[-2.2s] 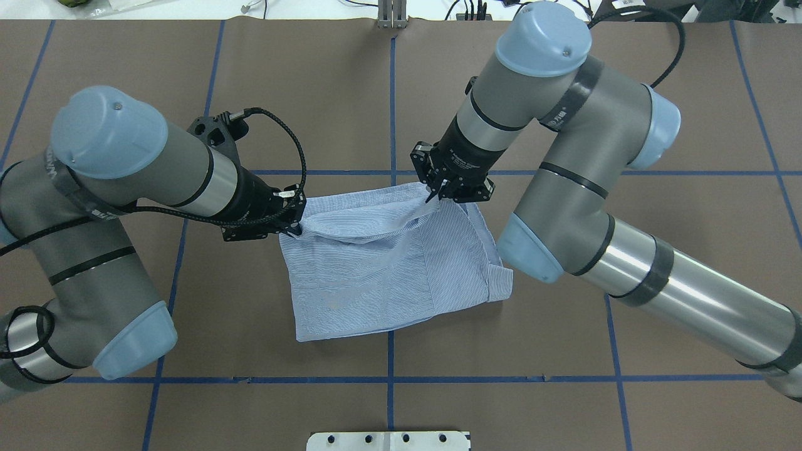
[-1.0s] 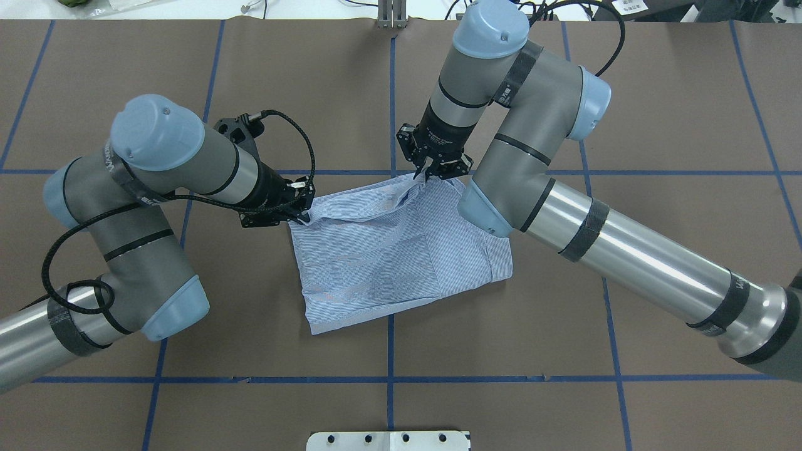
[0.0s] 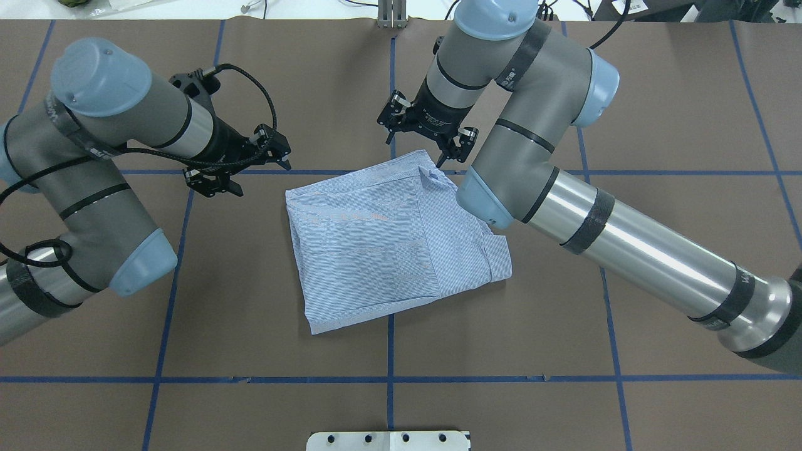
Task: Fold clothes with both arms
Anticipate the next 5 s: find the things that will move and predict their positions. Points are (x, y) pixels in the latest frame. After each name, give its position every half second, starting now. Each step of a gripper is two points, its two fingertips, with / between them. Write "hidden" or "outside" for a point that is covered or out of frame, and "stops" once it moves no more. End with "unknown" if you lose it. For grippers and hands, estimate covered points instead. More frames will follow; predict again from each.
robot's left gripper: (242, 190)/(285, 167) (181, 159)/(228, 146) (57, 101)/(108, 105) outside outside outside outside outside stops
robot's right gripper: (392, 141)/(438, 162) (456, 104)/(502, 117) (590, 77)/(639, 76) (743, 96)/(789, 87) outside outside outside outside outside outside outside

